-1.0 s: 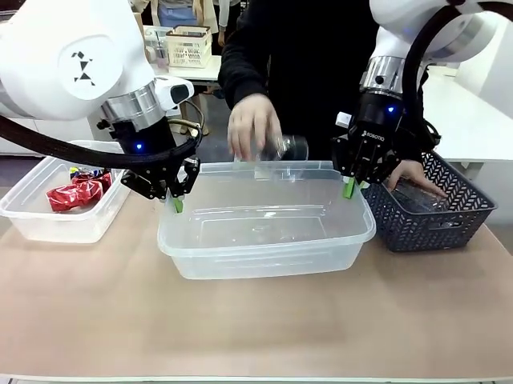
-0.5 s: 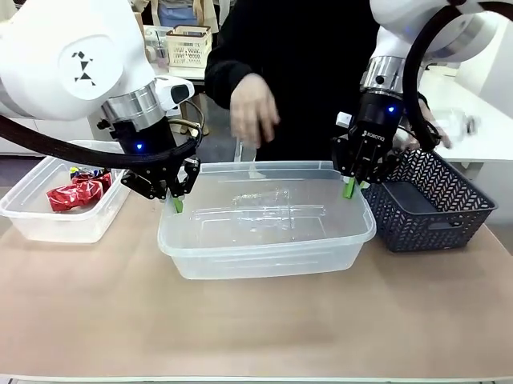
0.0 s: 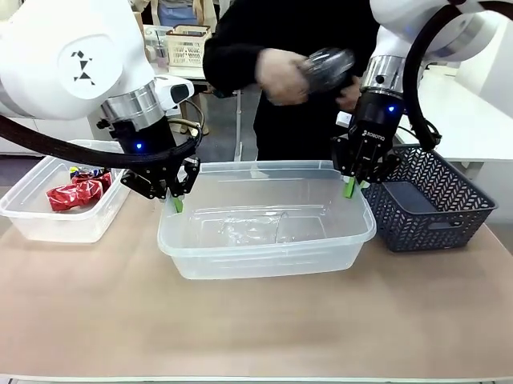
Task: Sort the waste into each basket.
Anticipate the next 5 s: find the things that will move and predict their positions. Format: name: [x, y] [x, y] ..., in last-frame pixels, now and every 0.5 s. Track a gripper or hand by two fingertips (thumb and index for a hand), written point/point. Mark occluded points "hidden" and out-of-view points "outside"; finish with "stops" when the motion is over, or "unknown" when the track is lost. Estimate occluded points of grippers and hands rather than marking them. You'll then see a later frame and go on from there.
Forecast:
clear plastic bin: [266, 219] [266, 219] [266, 219] [266, 219] [266, 219] [266, 219] [264, 214] [255, 186] [254, 168] stops
clear plastic cup: [253, 230] [250, 230] [245, 230] [244, 231] [240, 232] [236, 234] [235, 228] [235, 203] [236, 185] stops
large clear bottle with black neck ring: [313, 75] [266, 154] [261, 203] [259, 207] [258, 209] [257, 208] [256, 203] [249, 177] [248, 160] stops
small bottle with blue cap and pink label: hidden hidden [418, 181] [336, 164] [290, 187] [293, 221] [290, 217] [278, 189] [277, 172] stops
hand on the left: [308, 63]/[305, 90] [282, 144]/[286, 167] [277, 140]/[284, 155] [286, 138]/[275, 160] [295, 152]/[288, 176] [265, 149]/[275, 166] [212, 127]/[232, 149] [196, 121]/[210, 148] [191, 120]/[201, 149] stops
hand on the right: [354, 78]/[338, 100] [388, 190]/[417, 214] [403, 174]/[425, 181] [369, 134]/[385, 144] [349, 110]/[361, 122] outside [327, 120]/[313, 145] [312, 122]/[302, 149] [304, 123]/[296, 151] stops
robot's left gripper: [180, 209]/[178, 209] [180, 209]/[178, 209] [180, 209]/[178, 209] [180, 209]/[178, 209] [180, 209]/[178, 209] [180, 209]/[178, 209] [180, 209]/[178, 209] [178, 187]/[176, 188] [186, 157]/[184, 158] stops
robot's right gripper: [351, 200]/[347, 199] [351, 200]/[347, 199] [351, 200]/[347, 199] [351, 200]/[347, 199] [351, 200]/[347, 199] [351, 200]/[347, 199] [351, 200]/[347, 199] [343, 187]/[339, 186] [328, 154]/[325, 152] stops

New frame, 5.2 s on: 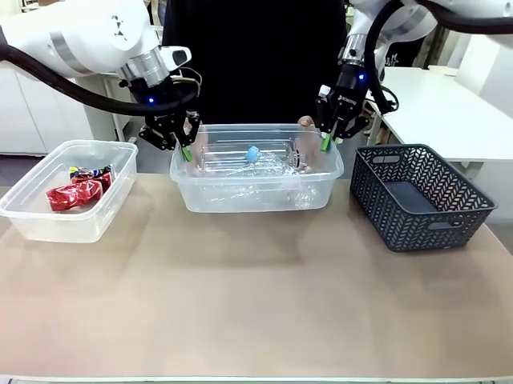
clear plastic bin: [256, 170] [257, 171] [257, 173] [257, 175] [254, 176] [250, 173] [245, 167] [239, 154] [209, 157] [169, 187] [163, 196]
clear plastic cup: [236, 185] [237, 187] [238, 189] [239, 190] [236, 191] [232, 188] [226, 181] [219, 167] [193, 160] [161, 177] [154, 183]
large clear bottle with black neck ring: [250, 160] [253, 162] [256, 164] [260, 166] [258, 166] [254, 164] [247, 157] [243, 146] [223, 150] [192, 184] [187, 195]
small bottle with blue cap and pink label: [280, 174] [279, 176] [278, 178] [277, 180] [275, 180] [272, 178] [267, 171] [256, 161] [213, 164] [162, 190] [156, 199]
hand on the left: [194, 123]/[204, 151] [194, 126]/[206, 155] [193, 129]/[209, 160] [193, 132]/[212, 164] [192, 132]/[210, 165] [190, 130]/[206, 163] [185, 126]/[201, 157] [177, 114]/[188, 143] [177, 113]/[180, 139] [184, 136]/[183, 154] [180, 143]/[175, 154]
hand on the right: [305, 125]/[297, 152] [305, 128]/[298, 156] [305, 131]/[298, 161] [305, 134]/[298, 165] [303, 135]/[296, 166] [299, 133]/[291, 163] [291, 127]/[284, 156] [292, 121]/[285, 153] [263, 143]/[258, 178] [205, 189]/[206, 219] [241, 186]/[248, 209]
robot's left gripper: [200, 155]/[174, 160] [211, 142]/[173, 150] [208, 131]/[170, 140] [206, 138]/[169, 148] [206, 137]/[169, 146] [212, 136]/[173, 146] [188, 203]/[141, 204] [189, 202]/[142, 203] [135, 146]/[112, 183] [6, 51]/[29, 126] [31, 53]/[45, 126]
robot's right gripper: [340, 155]/[315, 146] [341, 136]/[311, 123] [345, 145]/[313, 131] [344, 149]/[312, 135] [344, 149]/[312, 134] [354, 147]/[320, 132] [437, 204]/[394, 188] [434, 206]/[391, 190] [469, 172]/[460, 116] [506, 137]/outside [500, 146]/outside

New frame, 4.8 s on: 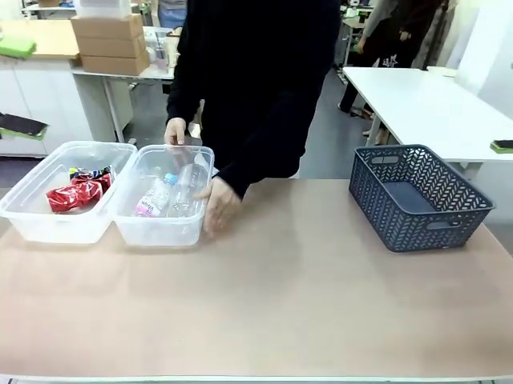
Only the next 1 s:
hand on the right: [196, 197]/[205, 227] [310, 169]/[313, 181] [301, 173]/[304, 185]

